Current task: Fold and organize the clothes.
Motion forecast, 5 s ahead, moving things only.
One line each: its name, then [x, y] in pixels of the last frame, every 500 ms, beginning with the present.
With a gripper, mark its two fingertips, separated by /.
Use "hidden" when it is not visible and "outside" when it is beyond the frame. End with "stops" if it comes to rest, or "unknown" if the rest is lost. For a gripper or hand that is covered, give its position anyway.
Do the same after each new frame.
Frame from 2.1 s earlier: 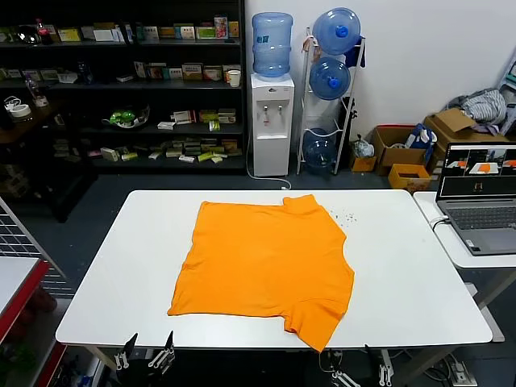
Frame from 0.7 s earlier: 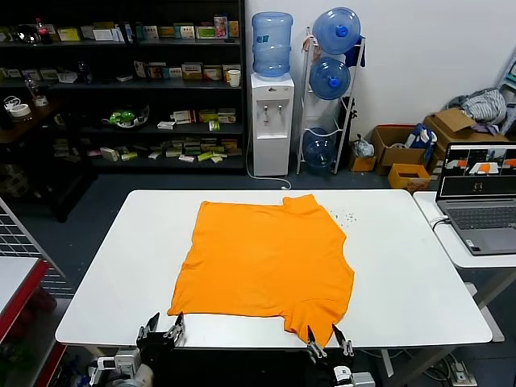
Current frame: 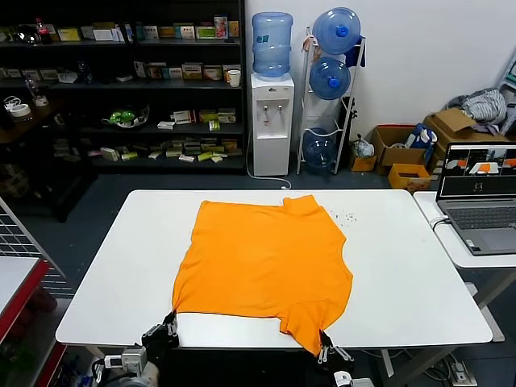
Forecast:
orange T-shirt: [267, 264] [269, 277] [270, 265] [270, 258] [269, 257] [269, 257] [269, 257] [269, 257] [272, 267] [276, 284] [277, 289]
robot's left gripper: [173, 309]/[175, 309] [177, 323]/[179, 323] [178, 306]/[180, 306] [183, 270]/[184, 270] [176, 260]/[189, 259] [166, 281]/[195, 281] [168, 284]/[197, 283] [177, 283]/[195, 283] [179, 284]/[182, 284] [172, 312]/[174, 311] [162, 310]/[177, 310]
robot's right gripper: [323, 332]/[321, 333] [335, 345]/[332, 345] [339, 304]/[336, 304] [336, 262]/[333, 261] [344, 256]/[329, 255] [368, 281]/[337, 281] [362, 294]/[336, 293] [353, 295]/[346, 295] [362, 300]/[359, 300] [380, 328]/[377, 328] [401, 319]/[378, 318]

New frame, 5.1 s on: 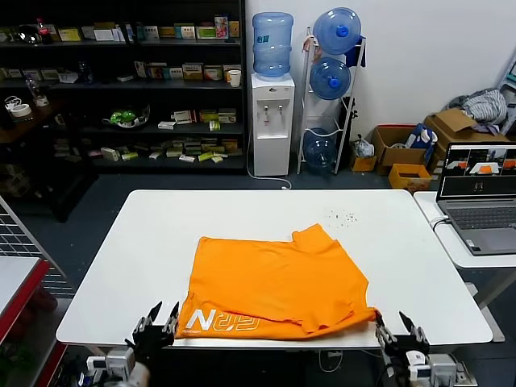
orange T-shirt: [277, 289] [277, 291] [277, 291] [277, 291] [277, 291] [276, 291] [276, 291] [277, 293] [277, 300] [280, 307] [279, 307]
robot's left gripper: [160, 303]/[179, 303] [158, 258]/[189, 257] [165, 237]/[192, 236] [180, 239]/[205, 238] [186, 241]/[209, 241] [200, 239]/[207, 240] [200, 236]/[202, 236] [197, 240]/[199, 240] [196, 261]/[198, 261] [195, 274]/[197, 274] [188, 281]/[198, 283]
robot's right gripper: [402, 307]/[375, 306] [386, 249]/[354, 247] [350, 227]/[324, 225] [336, 233]/[311, 231] [328, 236]/[311, 235] [320, 238]/[318, 238] [323, 230]/[321, 230] [337, 241]/[335, 241] [349, 261]/[347, 261] [350, 276]/[348, 276] [360, 282]/[348, 282]

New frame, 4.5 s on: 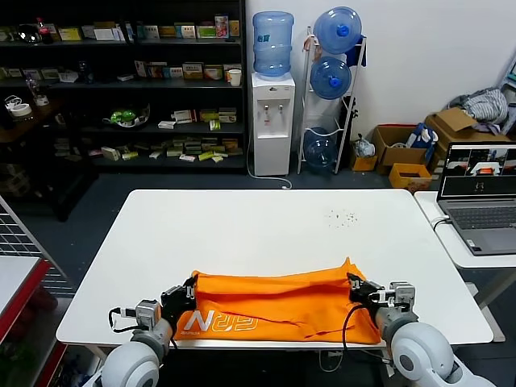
orange T-shirt: [280, 307] [279, 307] [279, 308] [278, 308] [260, 305] [241, 302] [214, 297] [186, 292] [188, 292] [192, 292] [193, 292]
robot's left gripper: [195, 274]/[197, 274] [188, 281]/[198, 283] [178, 290]/[206, 292] [179, 296]/[200, 298] [191, 295]/[194, 295] [165, 281]/[168, 281] [82, 260]/[85, 260] [120, 262]/[123, 262] [189, 269]/[191, 269] [212, 271]/[218, 271] [179, 266]/[203, 265]
robot's right gripper: [350, 276]/[348, 276] [360, 282]/[348, 282] [382, 284]/[351, 283] [386, 283]/[354, 282] [388, 283]/[355, 281] [383, 277]/[351, 275] [379, 274]/[347, 273] [380, 281]/[349, 278] [381, 287]/[350, 283] [379, 289]/[347, 286] [378, 289]/[347, 286]

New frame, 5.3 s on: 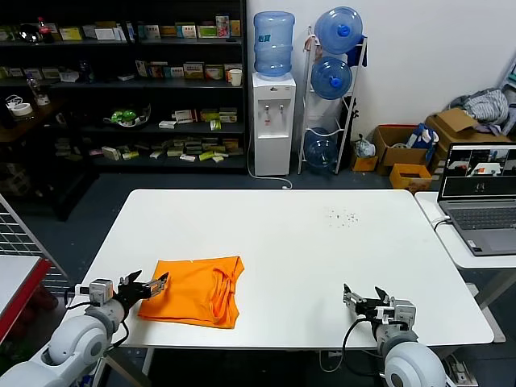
orange T-shirt: [193, 292] [193, 292] [193, 292] [197, 291] [206, 290] [180, 280] [133, 272] [163, 272] [214, 274] [253, 275] [291, 277]
robot's left gripper: [144, 269]/[172, 270] [135, 280]/[161, 284] [141, 284]/[159, 287] [154, 285]/[157, 285] [173, 275]/[175, 275] [154, 261]/[156, 261] [96, 252]/[98, 252] [87, 243]/[89, 243] [229, 265]/[231, 265] [306, 264]/[308, 264] [319, 257]/[326, 257]
robot's right gripper: [377, 289]/[346, 286] [379, 290]/[347, 286] [380, 290]/[348, 287] [380, 291]/[348, 288] [377, 292]/[346, 288] [378, 292]/[347, 288] [377, 292]/[345, 288] [378, 294]/[346, 290] [393, 302]/[360, 295] [400, 307]/[366, 299] [397, 299]/[364, 292]

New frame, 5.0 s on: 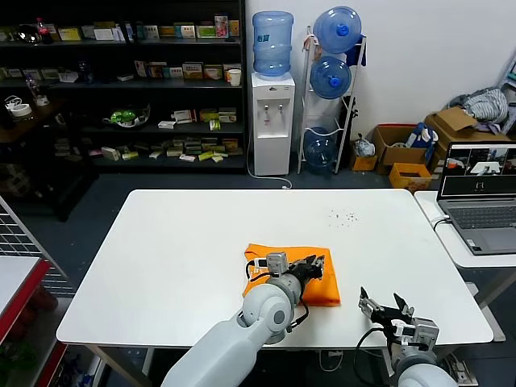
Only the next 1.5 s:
robot's left gripper: [319, 257]/[326, 257] [268, 252]/[292, 250] [172, 273]/[200, 272] [147, 280]/[177, 283]
robot's right gripper: [397, 299]/[364, 292] [395, 279]/[362, 276] [417, 277]/[383, 276] [434, 284]/[398, 283]

